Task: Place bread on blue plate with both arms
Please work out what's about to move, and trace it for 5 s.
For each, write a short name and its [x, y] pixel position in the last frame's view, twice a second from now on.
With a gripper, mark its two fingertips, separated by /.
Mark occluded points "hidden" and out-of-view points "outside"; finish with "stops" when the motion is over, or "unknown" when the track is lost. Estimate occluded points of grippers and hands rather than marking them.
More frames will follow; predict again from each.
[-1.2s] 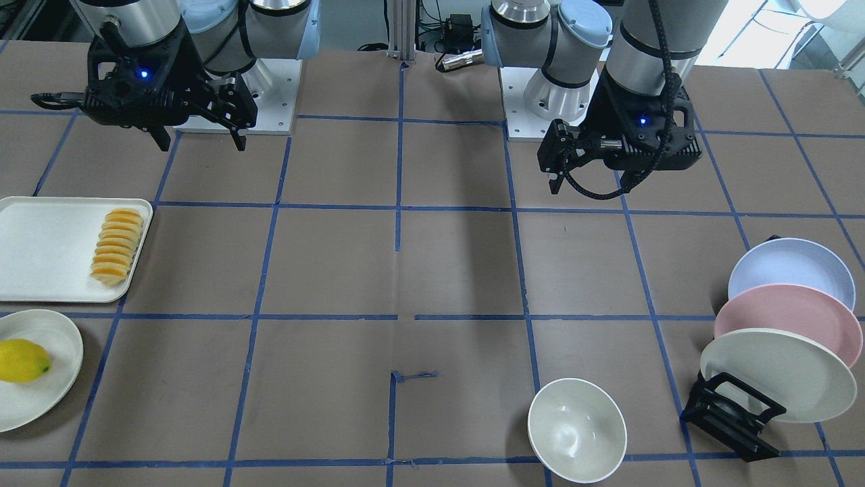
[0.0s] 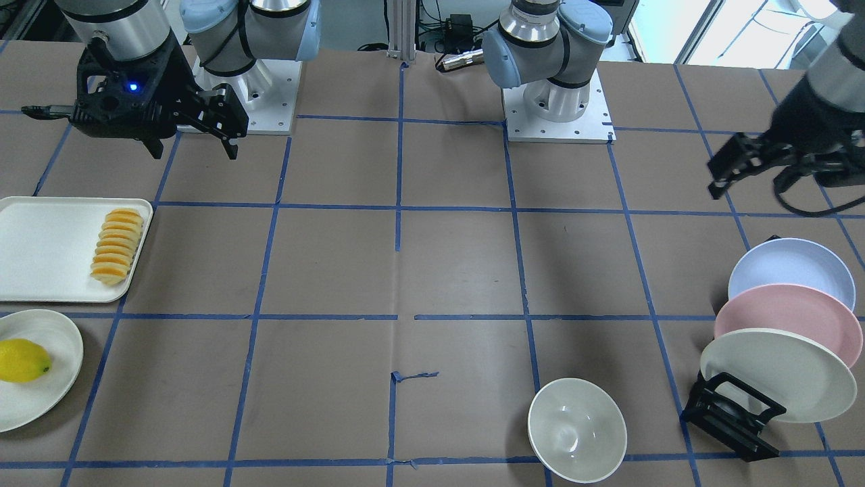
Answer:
blue plate: [792, 276] [792, 276] [792, 276] [791, 275] [789, 272] [787, 269] [770, 232] [727, 208] [625, 220] [507, 262] [430, 292]
ridged golden bread loaf: [116, 245] [116, 245] [116, 245] [116, 245] [116, 245] [116, 245] [115, 245] [108, 244] [92, 243] [74, 249] [132, 266]
robot's left gripper: [773, 189]/[713, 195] [855, 182]/[810, 200] outside/[829, 256] [855, 240]/[822, 263] [840, 248]/[826, 258] [832, 254]/[832, 254] [839, 229]/[839, 229] [793, 187]/[793, 187] [677, 217]/[677, 217] [557, 257]/[557, 257] [477, 296]/[477, 296]
robot's right gripper: [232, 157]/[164, 157] [160, 183]/[96, 179] [125, 211]/[65, 208] [123, 224]/[69, 222] [120, 232]/[69, 233] [124, 246]/[75, 248] [133, 252]/[86, 255] [126, 255]/[99, 257] [91, 251]/[82, 252] [49, 250]/[42, 250] [135, 280]/[128, 280]

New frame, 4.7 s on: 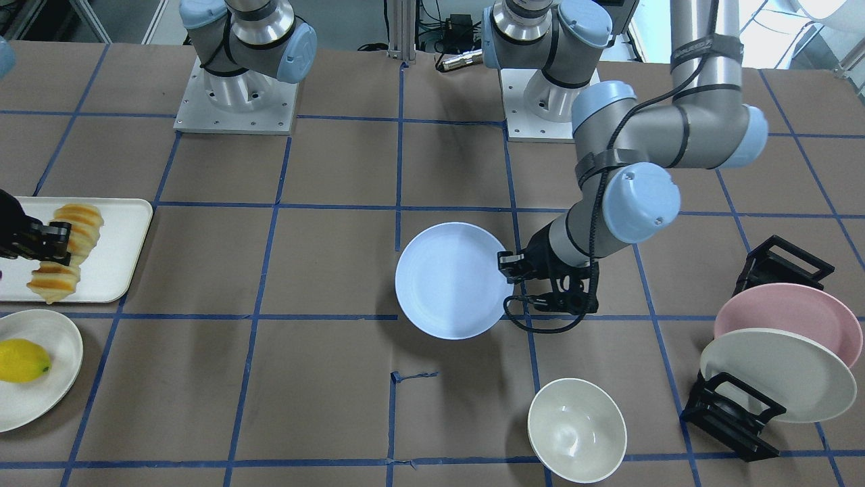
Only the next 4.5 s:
blue plate: [454, 280] [412, 301] [402, 305] [397, 308] stops
ridged golden bread loaf: [66, 252] [185, 277] [266, 290] [342, 300] [388, 306] stops
robot's left gripper: [511, 278]/[511, 278] [464, 301]/[464, 301] [447, 312]/[447, 312] [514, 329]/[473, 326] [565, 295]/[510, 294] [603, 229]/[541, 230] [615, 191]/[551, 193] [616, 183]/[551, 184] stops
robot's right gripper: [70, 263]/[64, 264] [188, 289]/[181, 289] [291, 301]/[285, 301] [363, 308]/[357, 309] [391, 315]/[385, 315] [405, 308]/[395, 309] [422, 304]/[374, 308] [396, 300]/[343, 302] [300, 265]/[241, 260] [251, 201]/[186, 196]

